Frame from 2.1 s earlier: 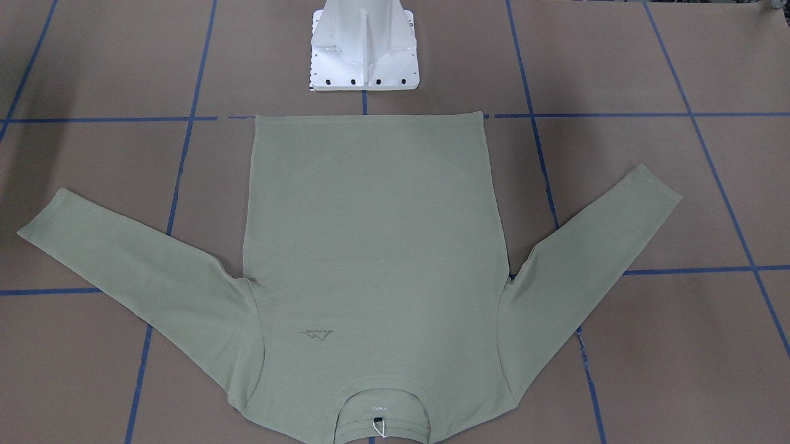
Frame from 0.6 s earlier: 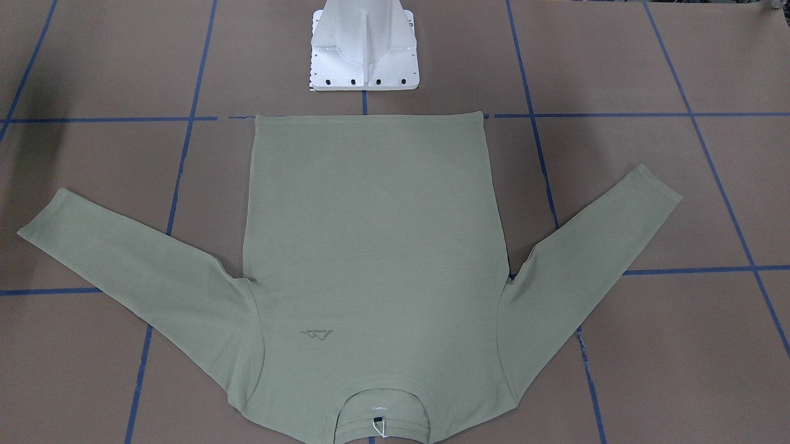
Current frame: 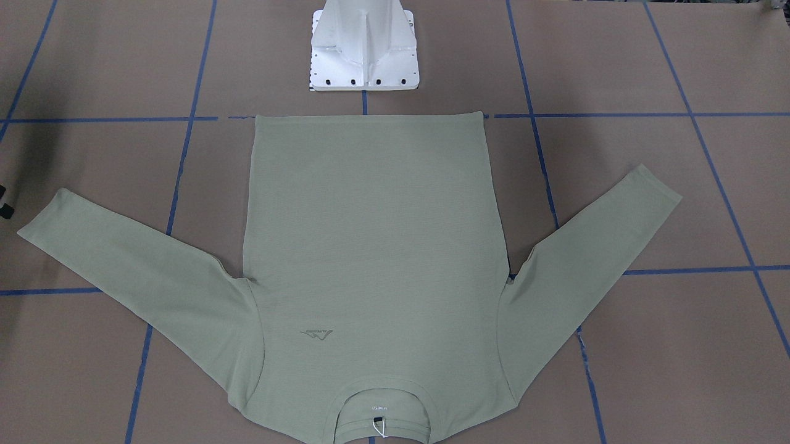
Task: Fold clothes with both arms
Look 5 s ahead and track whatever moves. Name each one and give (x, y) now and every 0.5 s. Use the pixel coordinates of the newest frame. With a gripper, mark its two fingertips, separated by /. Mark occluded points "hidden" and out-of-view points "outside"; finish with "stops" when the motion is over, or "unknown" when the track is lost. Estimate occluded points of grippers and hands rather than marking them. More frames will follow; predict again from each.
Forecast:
sage green long-sleeved shirt: (368, 280) (368, 280) (368, 280) (369, 280) (370, 280) (371, 280) (380, 281) (388, 282) (396, 281) (403, 280) (406, 279)
robot's right gripper: (9, 214)/outside (39, 229)/(0, 234) (46, 225)/(9, 230) (49, 226)/(16, 230) (42, 231)/(34, 232) (54, 223)/(53, 223) (104, 215)/(103, 215) (210, 242)/(208, 241) (367, 291)/(366, 291) (442, 274)/(440, 274) (481, 269)/(479, 269)

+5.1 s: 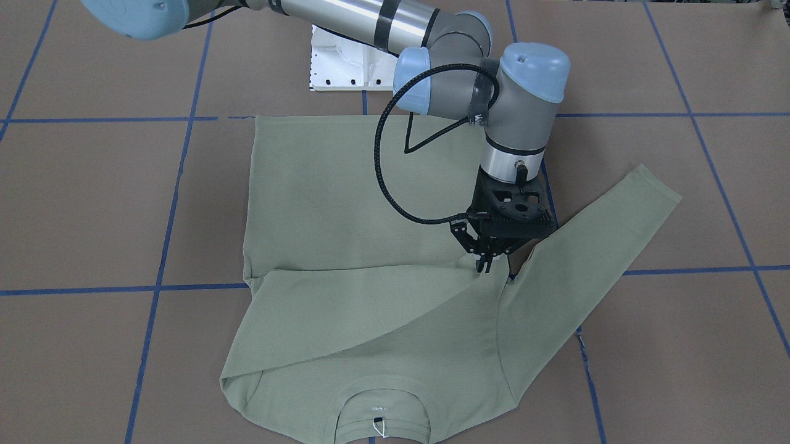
robot's left gripper: outside outside outside (744, 188)/(693, 167) (723, 158)/(676, 141) (689, 163)/(647, 146) (673, 170)/(634, 154) (660, 172)/(627, 158) (659, 180)/(627, 167) stops
robot's right gripper: (484, 270)/(480, 270) (516, 264)/(478, 263) (472, 286)/(415, 281) (318, 328)/(256, 330) (185, 327)/(120, 340) (165, 319)/(101, 332) stops

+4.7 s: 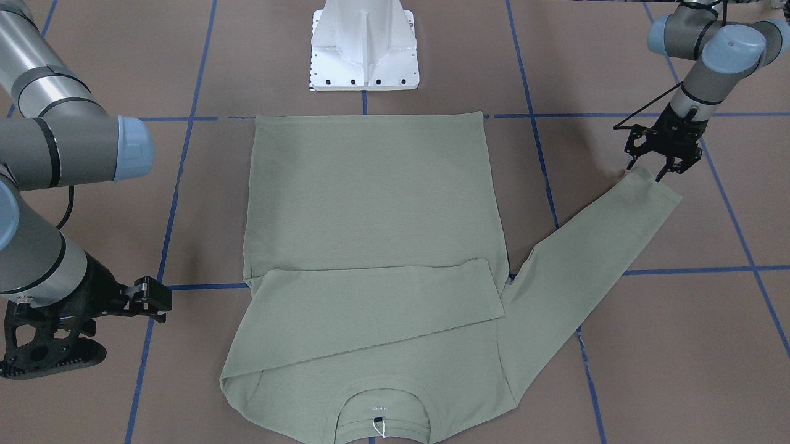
sage green long-sleeved shirt: (406, 279) (406, 279) (404, 280) (402, 282) (397, 283) (387, 283) (380, 283) stops
robot's left gripper: (658, 181)/(631, 170) (657, 180)/(634, 171) (644, 177)/(641, 176) (642, 181)/(641, 181) (638, 219)/(636, 219) (557, 258)/(556, 257) (412, 264)/(411, 263) (330, 253)/(328, 253) (318, 258)/(303, 252) (375, 270)/(329, 249) (526, 321)/(478, 292)
robot's right gripper: (161, 316)/(97, 329) (161, 316)/(97, 329) (162, 316)/(98, 329) (147, 318)/(82, 330) (87, 324)/(18, 341) (74, 326)/(4, 342) (73, 326)/(3, 343) (73, 326)/(2, 343) (78, 325)/(8, 342) (117, 322)/(50, 338) (213, 318)/(152, 325)

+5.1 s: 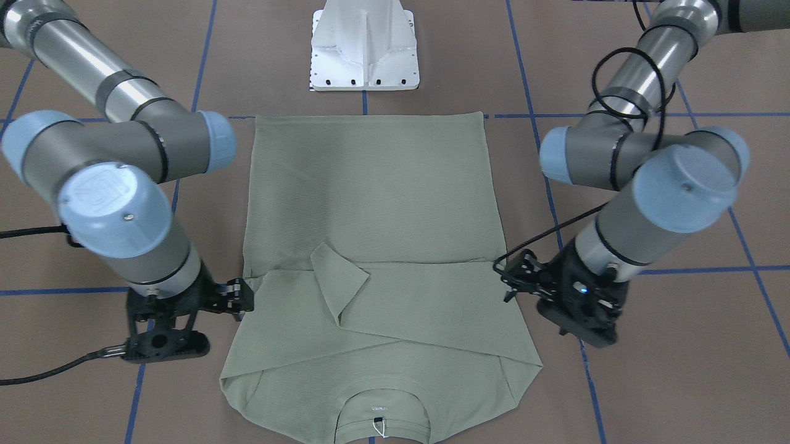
robot's left gripper: (554, 327)/(504, 297) (632, 331)/(582, 298) (640, 329)/(590, 296) (640, 329)/(591, 295) (640, 328)/(591, 295) (640, 329)/(590, 295) (639, 329)/(590, 295) (635, 327)/(585, 294) (633, 325)/(582, 292) (634, 324)/(583, 291) (620, 302)/(567, 275)
robot's right gripper: (237, 315)/(177, 321) (341, 293)/(290, 293) (364, 279)/(322, 280) (377, 285)/(341, 286) (376, 283)/(347, 284) (371, 283)/(347, 284) (360, 285)/(357, 285) (332, 294)/(331, 294) (282, 307)/(281, 307) (272, 313)/(262, 316) (285, 302)/(236, 315)

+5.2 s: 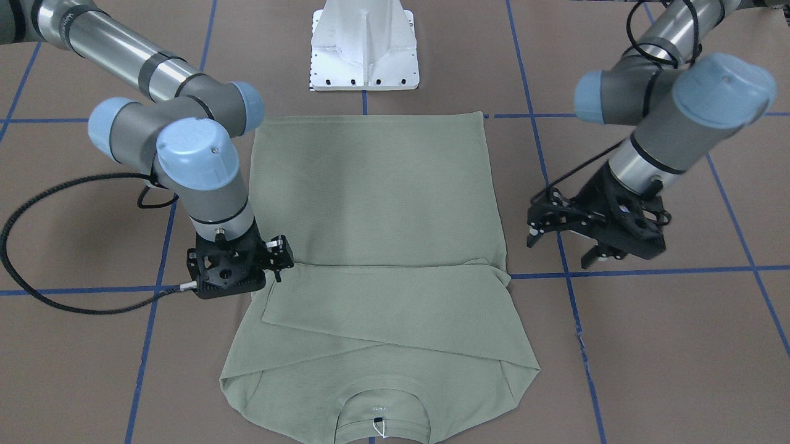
robot's left gripper: (577, 263)/(527, 243) (516, 171)/(474, 160) (496, 128)/(461, 123) (493, 126)/(462, 125) (490, 123)/(459, 123) (488, 123)/(460, 124) (480, 124)/(462, 124) (476, 123)/(464, 123) (463, 114)/(461, 114) (453, 106)/(451, 106) (448, 105)/(446, 104)
robot's right gripper: (276, 277)/(224, 286) (255, 185)/(210, 185) (262, 143)/(227, 143) (260, 141)/(227, 140) (260, 140)/(227, 140) (261, 139)/(227, 139) (261, 139)/(227, 138) (260, 138)/(226, 138) (258, 131)/(226, 127) (259, 117)/(231, 105) (277, 110)/(250, 103)

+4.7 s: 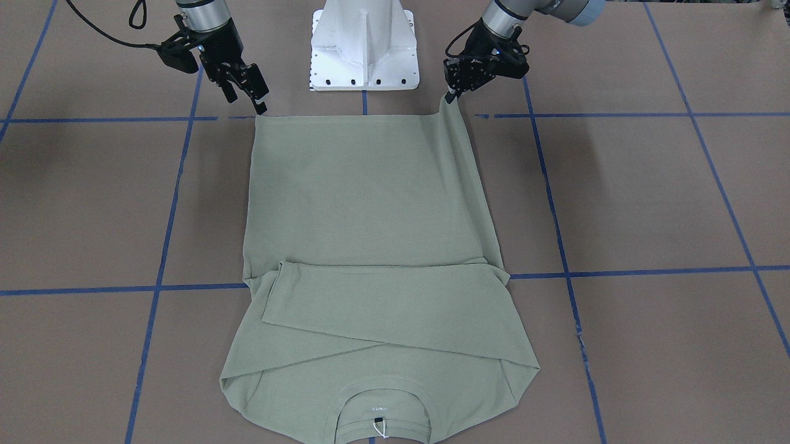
sage green long-sleeved shirt: (374, 284) (373, 284) (373, 284) (373, 284) (373, 284) (373, 284) (372, 274) (370, 255) (369, 240) (370, 237) (375, 274)
robot's left gripper: (450, 106)/(448, 105) (448, 104)/(446, 104) (447, 104)/(446, 104) (447, 104)/(446, 104) (447, 104)/(446, 103) (447, 104)/(445, 103) (447, 103)/(445, 103) (442, 79)/(441, 78) (455, 22)/(453, 21) (462, 114)/(460, 113) (507, 212)/(505, 212)
robot's right gripper: (263, 114)/(236, 103) (283, 110)/(256, 103) (278, 116)/(251, 111) (273, 120)/(248, 115) (273, 122)/(250, 117) (273, 123)/(256, 119) (265, 123)/(264, 123) (256, 103)/(255, 103) (228, 48)/(227, 47) (237, 100)/(236, 99) (235, 190)/(234, 189)

